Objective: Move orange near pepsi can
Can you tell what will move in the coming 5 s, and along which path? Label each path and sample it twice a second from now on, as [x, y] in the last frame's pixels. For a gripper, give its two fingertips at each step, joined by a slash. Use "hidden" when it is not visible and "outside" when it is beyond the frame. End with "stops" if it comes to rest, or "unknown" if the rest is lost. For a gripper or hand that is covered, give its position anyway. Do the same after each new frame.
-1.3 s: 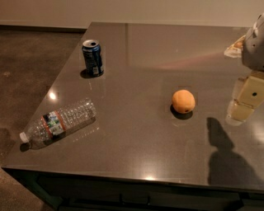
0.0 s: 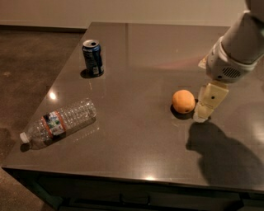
orange: [184, 101] [184, 101] [184, 101] [184, 101] [181, 97] [178, 91] [175, 85] [166, 76] [154, 68] [139, 67] [125, 68]
robot gripper: [199, 120]/[200, 65] [192, 120]/[192, 68] [187, 122]/[186, 73] [186, 121]/[185, 77] [183, 115]/[182, 77] [179, 105]/[179, 76] [175, 96]/[176, 74] [164, 86]/[167, 67] [151, 78]/[157, 62] [135, 76]/[141, 61] [121, 76]/[127, 61]

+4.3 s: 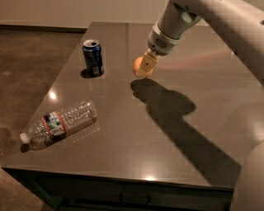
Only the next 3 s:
orange: [143, 67] [130, 67] [120, 69] [113, 70] [109, 69] stops
robot gripper: [140, 76]/[146, 61] [126, 76]/[132, 61] [116, 77]/[122, 62] [110, 78]/[115, 63] [106, 77]/[112, 63] [105, 79]/[112, 62] [103, 84]/[114, 59]

